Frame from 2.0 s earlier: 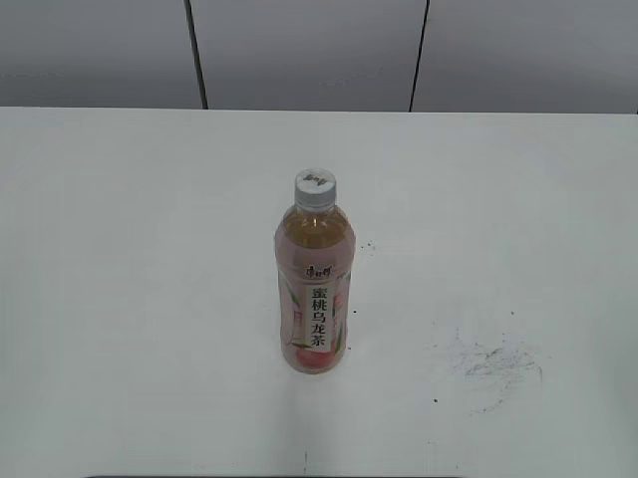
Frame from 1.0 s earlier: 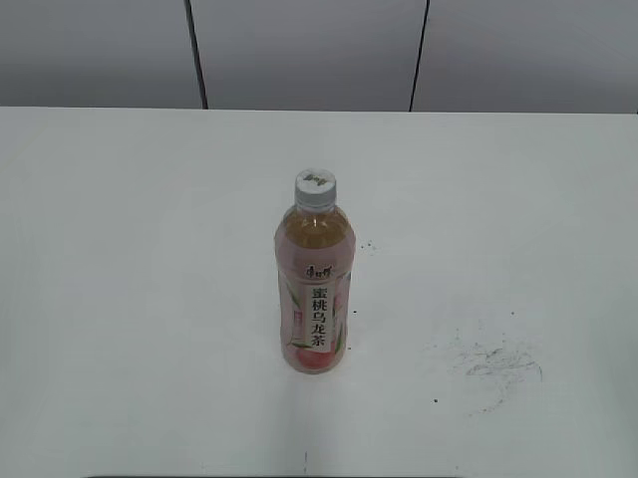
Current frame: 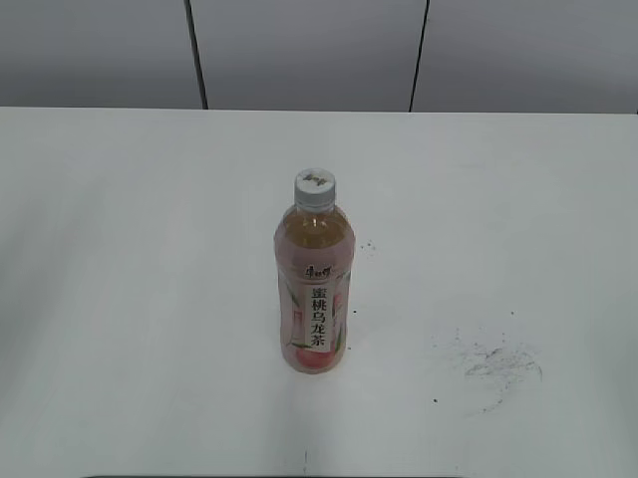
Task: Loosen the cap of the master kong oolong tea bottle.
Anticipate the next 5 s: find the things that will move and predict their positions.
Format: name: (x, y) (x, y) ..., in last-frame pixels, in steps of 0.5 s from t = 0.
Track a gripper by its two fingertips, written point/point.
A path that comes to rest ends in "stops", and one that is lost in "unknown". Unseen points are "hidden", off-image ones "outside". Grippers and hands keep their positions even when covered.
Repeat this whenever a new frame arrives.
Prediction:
robot's left gripper: outside outside (68, 106)/(130, 125) (104, 204)/(158, 227) (194, 231)/(233, 271) (249, 268)/(279, 315) (286, 232)/(316, 276) (321, 208)/(352, 251) (335, 201)/(364, 243) (335, 225)/(362, 263) (339, 229)/(361, 261)

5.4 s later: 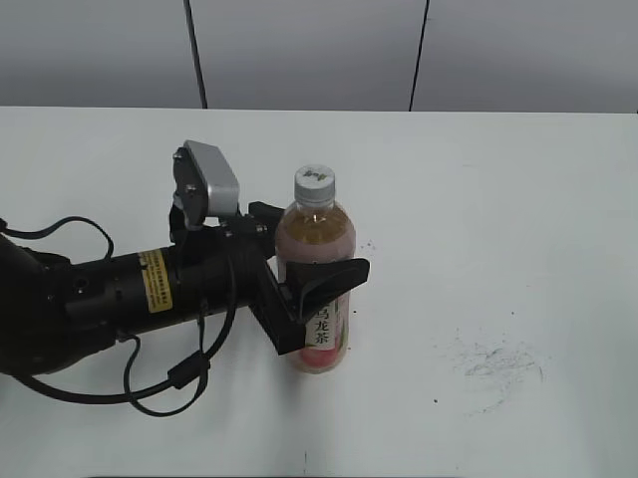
robot's right gripper: outside outside (546, 166)/(572, 147) (352, 77)/(396, 65) (283, 166)/(337, 153) (285, 187)/(340, 172) (290, 192)/(336, 180) (291, 192)/(337, 180) (294, 199)/(334, 187) (302, 199)/(329, 183) (311, 203)/(320, 176)

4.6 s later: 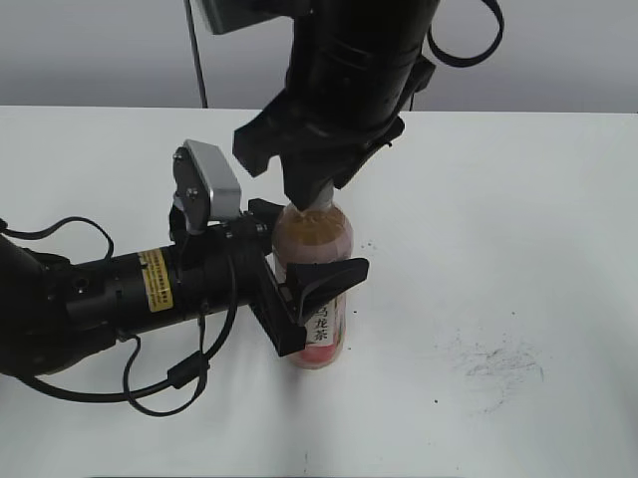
robot's right gripper: (302, 200)/(328, 182) (313, 203)/(318, 175) (322, 200)/(307, 172) (330, 192)/(296, 177) (333, 193)/(299, 172) (315, 213)/(323, 155) (282, 205)/(339, 172) (289, 197)/(334, 179) (304, 201)/(320, 177) (325, 202)/(302, 176) (330, 192)/(294, 182)

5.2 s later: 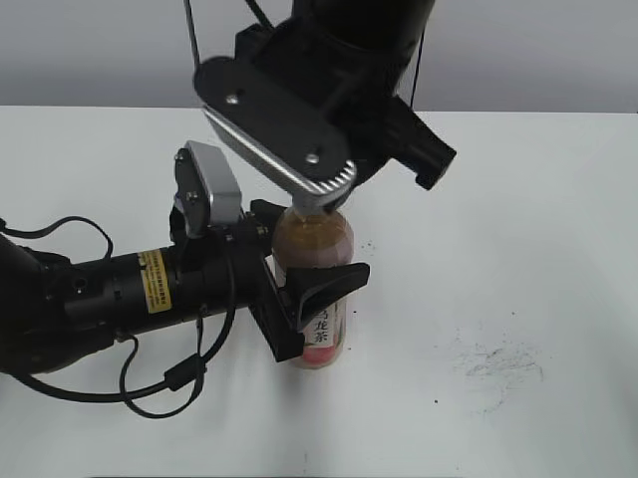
robot's right gripper: (333, 199)/(295, 174) (302, 215)/(318, 166) (283, 200)/(336, 181) (298, 199)/(325, 183) (316, 205)/(308, 176) (329, 195)/(293, 184) (326, 207)/(284, 176) (306, 210)/(331, 157) (295, 193)/(332, 178) (305, 201)/(316, 175) (325, 197)/(294, 178)

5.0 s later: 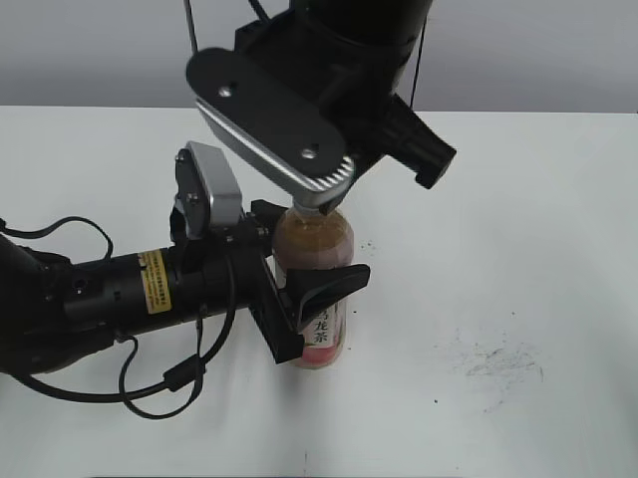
robot's right gripper: (325, 197)/(294, 178) (326, 195)/(288, 181) (294, 219)/(300, 161) (284, 193)/(332, 171) (298, 191)/(322, 172) (314, 195)/(306, 166) (312, 183)/(307, 179) (306, 209)/(284, 165) (278, 193)/(317, 163) (287, 193)/(325, 174) (296, 202)/(323, 185)

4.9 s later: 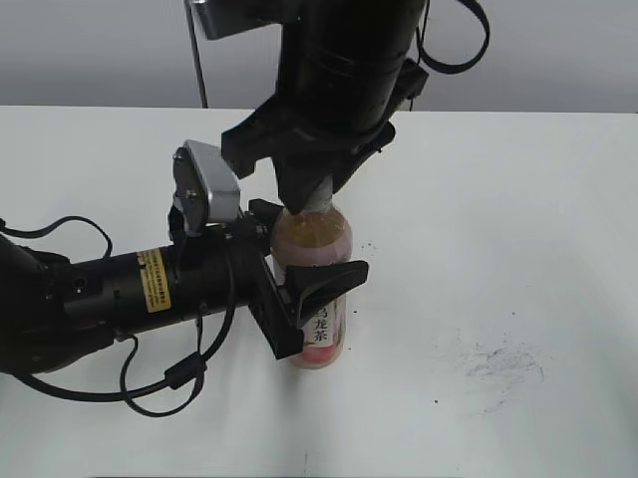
robot's right gripper: (295, 202)/(323, 185) (303, 208)/(314, 181) (314, 212)/(288, 188) (298, 203)/(294, 200) (299, 223)/(272, 192) (253, 178)/(249, 137) (267, 155)/(297, 127) (292, 176)/(332, 147) (296, 190)/(335, 161) (306, 197)/(327, 176) (316, 201)/(316, 173)

